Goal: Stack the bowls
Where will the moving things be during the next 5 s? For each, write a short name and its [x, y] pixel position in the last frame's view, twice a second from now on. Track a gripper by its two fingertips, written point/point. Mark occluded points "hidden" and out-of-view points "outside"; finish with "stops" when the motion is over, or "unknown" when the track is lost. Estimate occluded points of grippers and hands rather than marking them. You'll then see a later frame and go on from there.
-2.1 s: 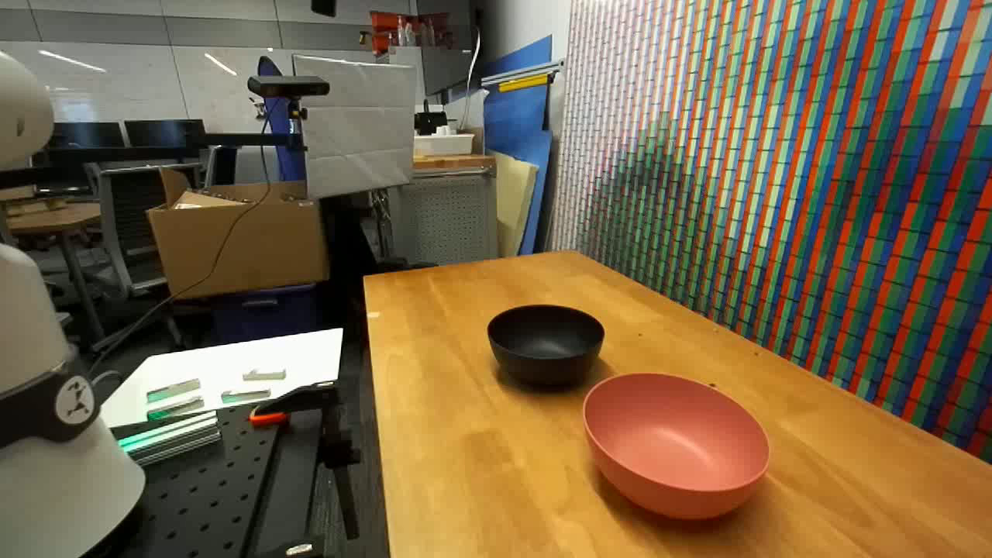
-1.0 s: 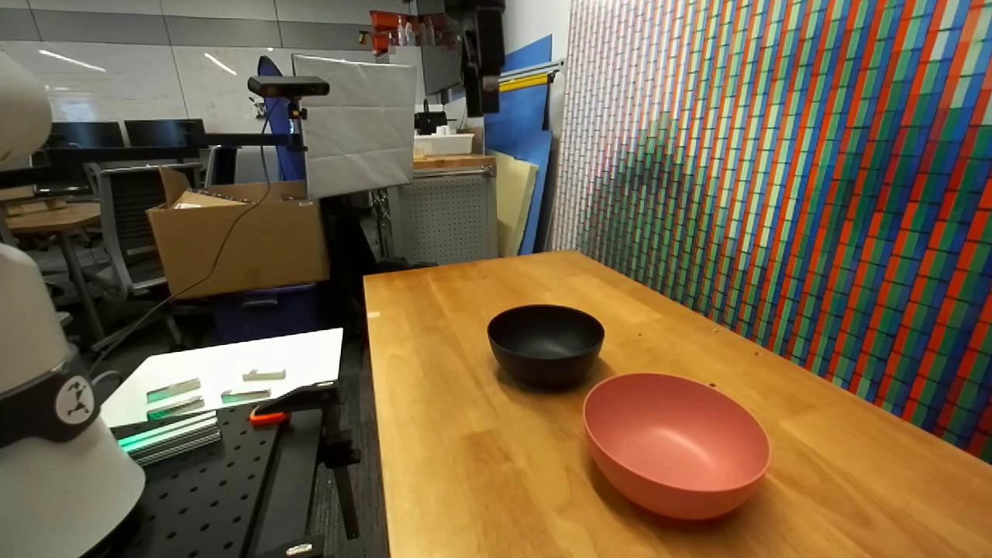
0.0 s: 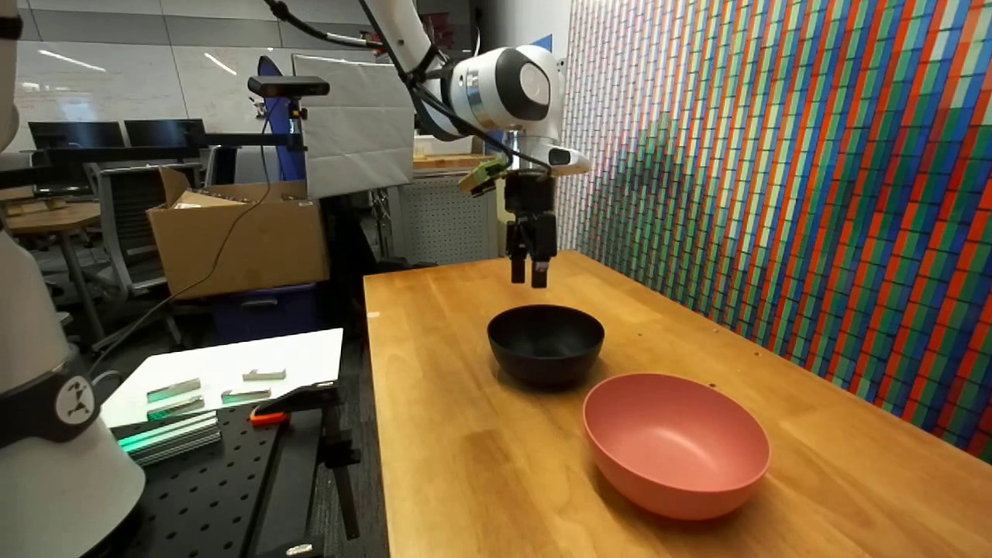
black bowl: [546, 344] [546, 344] [546, 344] [546, 344] [546, 344] [549, 342] [558, 337] [580, 341] [610, 351] [641, 360] [649, 378]
gripper: [540, 288]/[520, 284] [547, 303]/[526, 299] [549, 308]/[528, 305] [545, 310]/[524, 307] [532, 330]/[520, 326] [535, 335]/[533, 334] [538, 333]/[537, 332] [557, 302]/[556, 302] [594, 303]/[593, 302] [618, 341]/[617, 341] [641, 362]/[640, 361]

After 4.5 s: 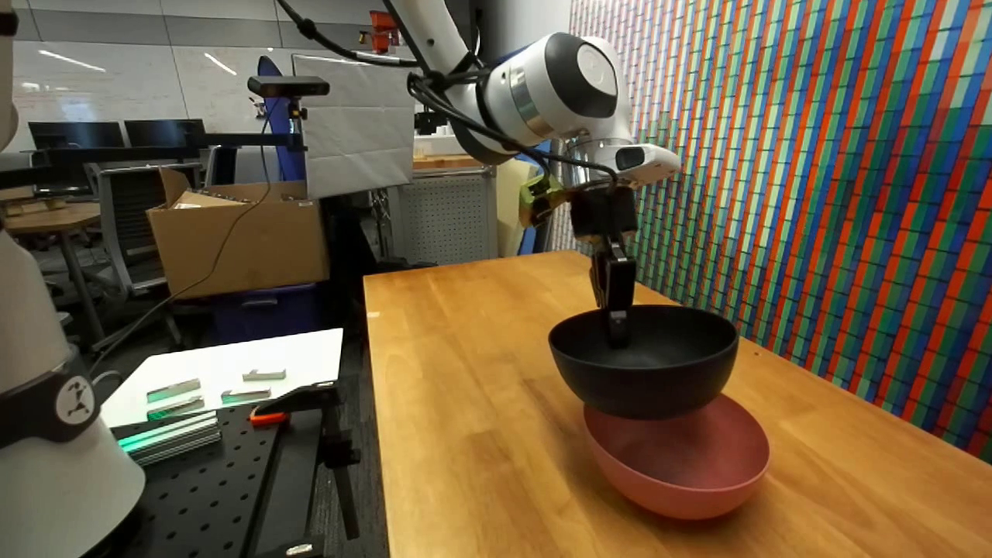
black bowl: [643, 361] [650, 379] [657, 397] [664, 407] [672, 417] [673, 418] [673, 418] [673, 418] [673, 418] [673, 419] [651, 406]
pink bowl: [676, 445] [676, 445] [676, 445] [675, 446] [674, 448] [674, 448] [674, 448] [674, 448] [674, 448] [674, 448] [653, 429]
gripper: [620, 343]/[619, 343] [642, 363]/[641, 362] [635, 370]/[634, 370] [646, 362]/[646, 361] [655, 369]/[652, 365] [658, 369]/[648, 354] [643, 357]/[631, 342] [650, 320]/[639, 310] [654, 326]/[651, 323] [649, 362]/[648, 360] [625, 392]/[625, 390]

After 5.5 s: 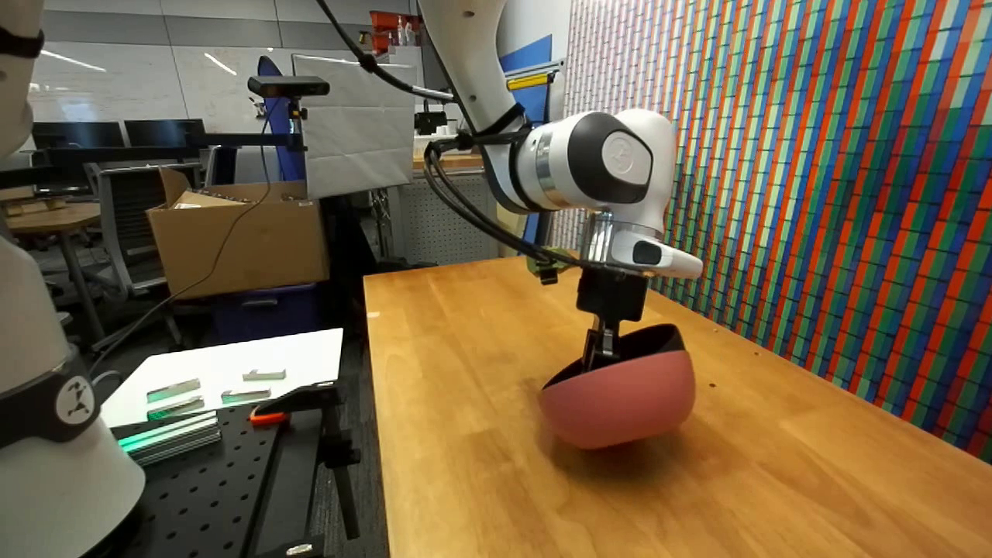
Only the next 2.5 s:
black bowl: [617, 383] [615, 395] [567, 417] stops
pink bowl: [618, 400] [608, 412] [564, 425] stops
gripper: [589, 425]/[588, 424] [589, 423]/[589, 422] [617, 377]/[617, 375] [632, 300]/[632, 299] [600, 220]/[598, 219] [592, 211]/[580, 211]

